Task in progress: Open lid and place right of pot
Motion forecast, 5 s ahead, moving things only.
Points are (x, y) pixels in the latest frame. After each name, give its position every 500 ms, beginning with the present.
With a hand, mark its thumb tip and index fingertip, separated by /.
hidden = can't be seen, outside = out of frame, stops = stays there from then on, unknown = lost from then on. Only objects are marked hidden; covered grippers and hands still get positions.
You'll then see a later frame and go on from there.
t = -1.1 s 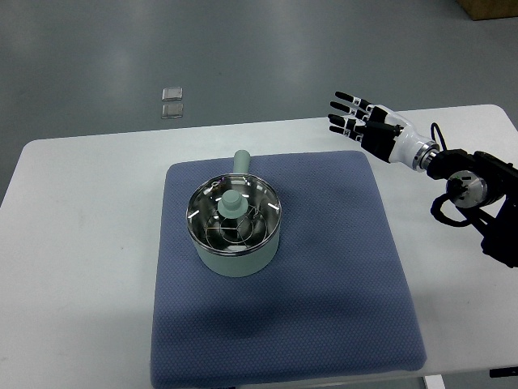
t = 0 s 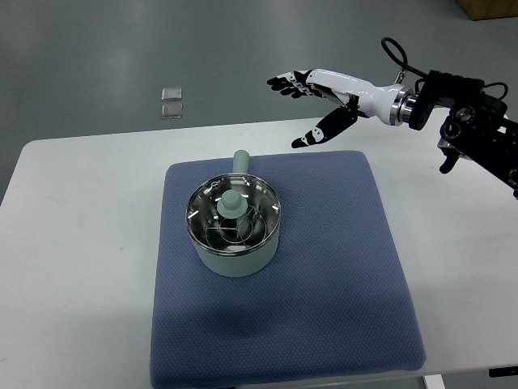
glass lid with green knob: (234, 212) (234, 212) (234, 212) (234, 212) (234, 212) (234, 212) (234, 212) (235, 211) (237, 207) (265, 180) (319, 170)
white and black robot hand: (292, 146)/(281, 92) (278, 171)/(244, 127) (264, 195)/(206, 162) (260, 208)/(195, 182) (254, 212)/(194, 188) (247, 212)/(204, 196) (242, 206)/(217, 200) (242, 204)/(220, 202) (244, 199)/(222, 196) (274, 171)/(252, 167) (329, 162)/(309, 154)

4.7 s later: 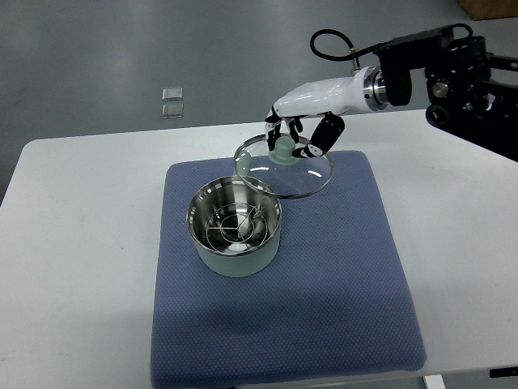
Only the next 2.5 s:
glass lid with green knob: (283, 165) (342, 174) (344, 192) (345, 203) stops
white and black robot hand: (294, 154)/(271, 149) (353, 167)/(334, 158) (355, 191)/(325, 157) (341, 182)/(323, 145) (327, 141)/(323, 134) (339, 129)/(316, 143)

